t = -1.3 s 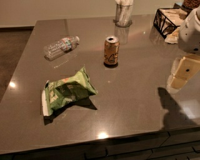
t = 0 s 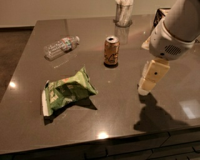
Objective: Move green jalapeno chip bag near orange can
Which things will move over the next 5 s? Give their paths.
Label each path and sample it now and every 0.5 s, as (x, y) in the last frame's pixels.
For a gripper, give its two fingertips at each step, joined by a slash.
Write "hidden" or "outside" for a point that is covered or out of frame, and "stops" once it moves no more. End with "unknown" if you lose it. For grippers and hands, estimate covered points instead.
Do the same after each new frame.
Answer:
green jalapeno chip bag: (67, 92) (67, 92) (67, 92) (67, 92) (61, 96) (70, 93) (85, 85) (104, 76) (113, 73) (117, 73) (120, 73)
robot gripper: (142, 93)/(143, 47) (124, 99)/(124, 53) (106, 106)/(104, 60) (91, 114)/(89, 68) (78, 109)/(77, 78) (83, 85)/(79, 72) (96, 72)/(92, 64) (113, 64)/(110, 55) (121, 63)/(120, 53) (124, 66)/(125, 54) (127, 69)/(130, 55)

